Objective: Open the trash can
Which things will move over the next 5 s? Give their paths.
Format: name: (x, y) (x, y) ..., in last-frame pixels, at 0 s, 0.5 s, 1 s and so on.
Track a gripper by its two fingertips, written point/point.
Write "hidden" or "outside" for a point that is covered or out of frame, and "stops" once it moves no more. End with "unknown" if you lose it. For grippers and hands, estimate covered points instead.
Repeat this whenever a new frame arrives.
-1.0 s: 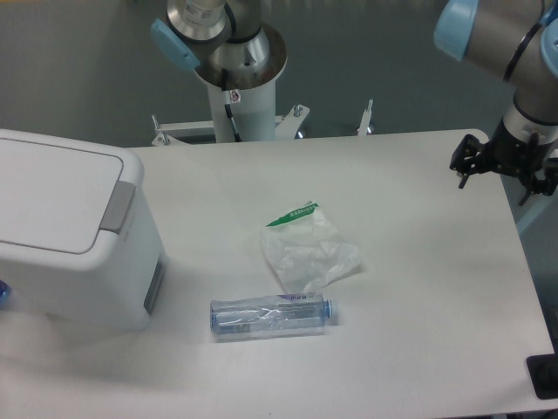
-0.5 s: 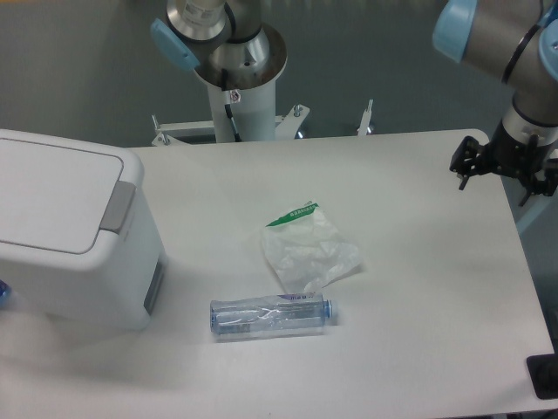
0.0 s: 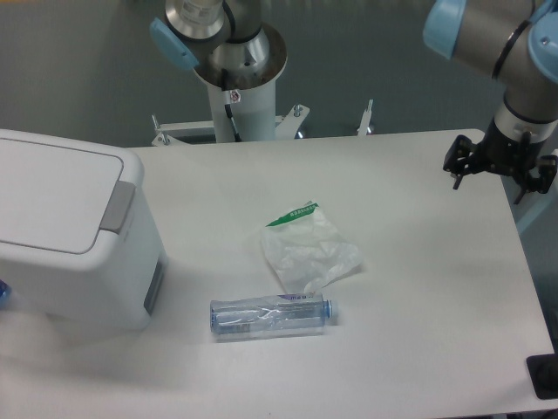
gripper: (513, 198)/(457, 185) (464, 208)/(407, 195) (343, 200)/(286, 185) (258, 215)/(198, 202) (220, 216)/(158, 203) (195, 229)/(131, 214) (195, 228)/(131, 214) (190, 224)/(128, 210) stops

